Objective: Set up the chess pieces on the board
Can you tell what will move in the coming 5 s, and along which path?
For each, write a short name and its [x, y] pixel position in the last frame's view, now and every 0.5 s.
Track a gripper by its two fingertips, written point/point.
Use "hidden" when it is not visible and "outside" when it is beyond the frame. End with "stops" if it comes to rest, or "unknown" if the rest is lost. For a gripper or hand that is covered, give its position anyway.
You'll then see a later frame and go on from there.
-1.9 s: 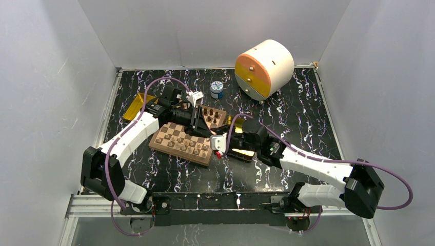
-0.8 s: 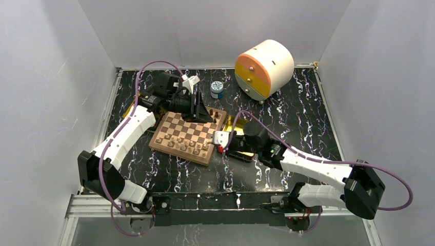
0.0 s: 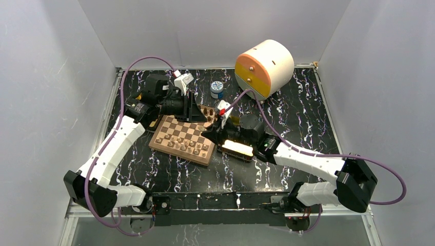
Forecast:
robot's left gripper: [204, 119]/[207, 120] [203, 123]/[206, 123] [203, 126]/[205, 126] [201, 128]/[204, 128] [202, 127]/[204, 127] [201, 125]/[202, 125] [173, 123]/[174, 123] [164, 134]/[166, 134] [160, 136]/[161, 136] [162, 139]/[164, 139] [163, 141]/[165, 140]
robot's right gripper: [201, 132]/[203, 130] [202, 131]/[204, 128] [203, 132]/[205, 129] [204, 131]/[206, 128] [204, 131]/[206, 129] [200, 136]/[210, 124] [206, 136]/[219, 122] [213, 136]/[227, 123] stops

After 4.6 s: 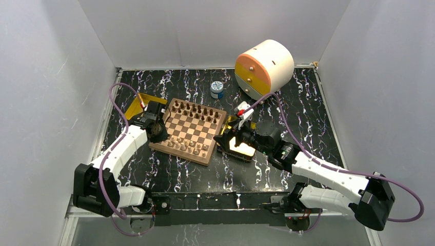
robot's left gripper: [162, 139]/[164, 139] [163, 141]/[165, 141] [163, 141]/[164, 141] [163, 142]/[164, 142] [163, 142]/[164, 142] [163, 141]/[164, 141] [161, 142]/[165, 141] [156, 130]/[169, 126] [140, 116]/[153, 110] [132, 120]/[140, 114] [131, 126]/[136, 120]

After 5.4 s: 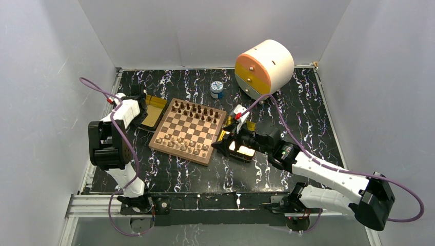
robot's left gripper: [133, 127]/[138, 122] [131, 127]/[133, 125] [122, 119]/[122, 119] [122, 112]/[122, 112] [121, 105]/[122, 105] [124, 103]/[124, 103] [126, 99]/[127, 99] [124, 93]/[131, 93] [121, 101]/[127, 96] [129, 120]/[133, 111] [135, 123]/[138, 115]

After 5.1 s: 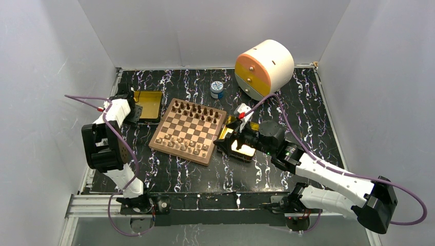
robot's left gripper: [136, 124]/[138, 116] [136, 124]/[137, 122] [128, 117]/[129, 116] [123, 109]/[123, 108] [114, 101]/[114, 101] [122, 98]/[123, 98] [135, 94]/[135, 95] [139, 95]/[140, 95] [138, 98]/[138, 98] [134, 99]/[138, 101] [130, 92]/[136, 92]

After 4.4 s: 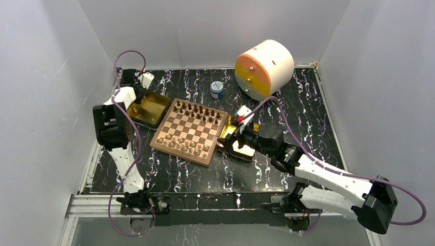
robot's left gripper: [135, 100]/[137, 101] [131, 93]/[138, 94] [127, 103]/[133, 103] [129, 107]/[134, 106] [132, 109]/[137, 108] [132, 108]/[136, 106] [132, 108]/[135, 106] [132, 110]/[135, 108] [134, 109]/[135, 109] [131, 110]/[133, 108] [127, 105]/[130, 103]

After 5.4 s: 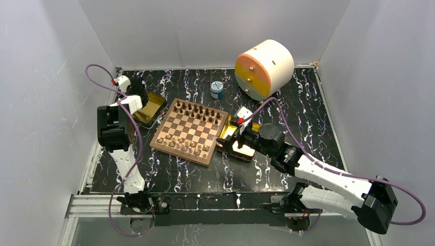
robot's left gripper: [128, 105]/[130, 103] [128, 106]/[130, 104] [129, 106]/[131, 105] [132, 104]/[133, 103] [138, 102]/[140, 101] [153, 106]/[155, 106] [158, 124]/[160, 123] [159, 129]/[161, 129] stops

